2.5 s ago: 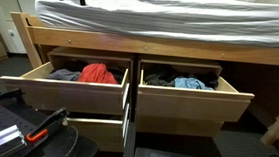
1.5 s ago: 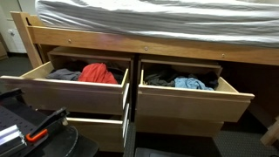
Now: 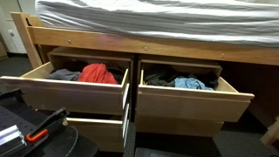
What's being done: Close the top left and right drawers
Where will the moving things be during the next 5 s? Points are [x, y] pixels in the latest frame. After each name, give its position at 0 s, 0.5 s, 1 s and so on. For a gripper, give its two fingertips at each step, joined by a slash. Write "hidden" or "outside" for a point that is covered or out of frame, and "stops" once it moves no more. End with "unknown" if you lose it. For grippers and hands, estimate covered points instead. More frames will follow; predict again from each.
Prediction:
gripper: outside [11, 17]/[8, 16] [14, 23]/[13, 22] [11, 43]/[19, 43] [9, 48]/[17, 48] outside/[13, 70] [0, 75]/[17, 75] [16, 89]/[34, 87] [26, 90]/[44, 86] [30, 95]/[48, 90] [37, 96]/[54, 91]

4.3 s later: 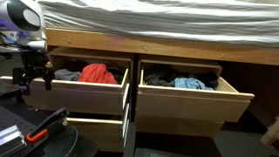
wooden drawer with red and gray clothes: [72, 88] [72, 88] [74, 86] [78, 82] [78, 82] [78, 82] [78, 82] [78, 82] [78, 82] [79, 81] [84, 77]
gripper: [30, 95]/[48, 90] [30, 95]/[49, 90] [46, 95]/[61, 88] [61, 85]/[73, 77] [62, 85]/[74, 77] [64, 84]/[76, 75] [62, 86]/[74, 78] [58, 88]/[71, 81] [60, 85]/[72, 77] [61, 85]/[73, 77] [71, 79]/[80, 71]

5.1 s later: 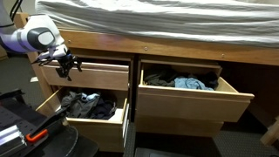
wooden drawer with red and gray clothes: [86, 75] [92, 71] stops
gripper: [71, 80]/[80, 71] [73, 83]/[83, 75] [72, 87]/[87, 78] [81, 87]/[97, 77] [95, 100]/[116, 88] [100, 98]/[120, 87] [125, 105]/[148, 93] [138, 107]/[167, 100] [126, 102]/[149, 97] [114, 92]/[133, 89] [109, 89]/[127, 86]

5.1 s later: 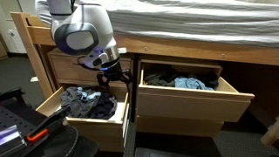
wooden drawer with blue and dark clothes: [190, 96] [190, 96] [190, 96] [190, 96] [190, 96] [190, 96] [188, 93] [187, 92] [186, 90] [186, 89] [185, 88]
gripper: [110, 91]/[128, 89] [132, 107]/[150, 107] [130, 106]/[148, 106] [145, 109]/[164, 109] [151, 113]/[169, 114] [152, 100]/[169, 98] [154, 87]/[170, 85] [153, 88]/[169, 85] [152, 84]/[167, 82] [146, 88]/[160, 86] [146, 89]/[160, 88]

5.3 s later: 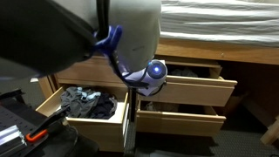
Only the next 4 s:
wooden drawer with blue and dark clothes: [184, 88] [182, 84] [180, 80] stops
gripper: [146, 86]/[159, 85] [142, 73]/[155, 72] [142, 73]/[155, 72] [142, 72]/[154, 72] [142, 74]/[154, 75] [140, 74]/[152, 75] [141, 73]/[152, 75] [145, 75]/[157, 76] [146, 75]/[157, 76]

